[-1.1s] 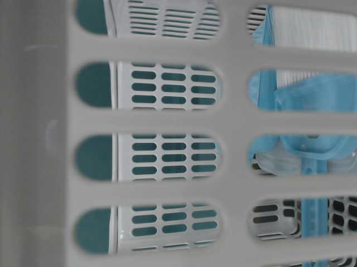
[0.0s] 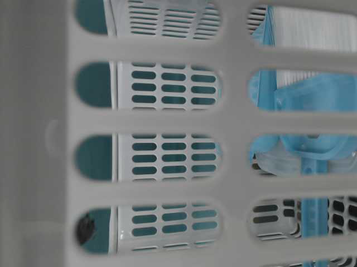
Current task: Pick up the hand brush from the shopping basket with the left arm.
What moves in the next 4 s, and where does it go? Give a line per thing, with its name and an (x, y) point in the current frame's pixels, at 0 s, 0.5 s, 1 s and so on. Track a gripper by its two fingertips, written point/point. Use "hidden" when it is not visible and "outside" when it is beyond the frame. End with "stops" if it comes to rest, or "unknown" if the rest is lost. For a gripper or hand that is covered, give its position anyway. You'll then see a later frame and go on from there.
black robot gripper: outside (205, 214)/(187, 261) (309, 213)/(276, 263) (351, 214)/(307, 247) (337, 214)/(295, 222) (329, 215)/(302, 218) (330, 216)/(304, 219) outside outside

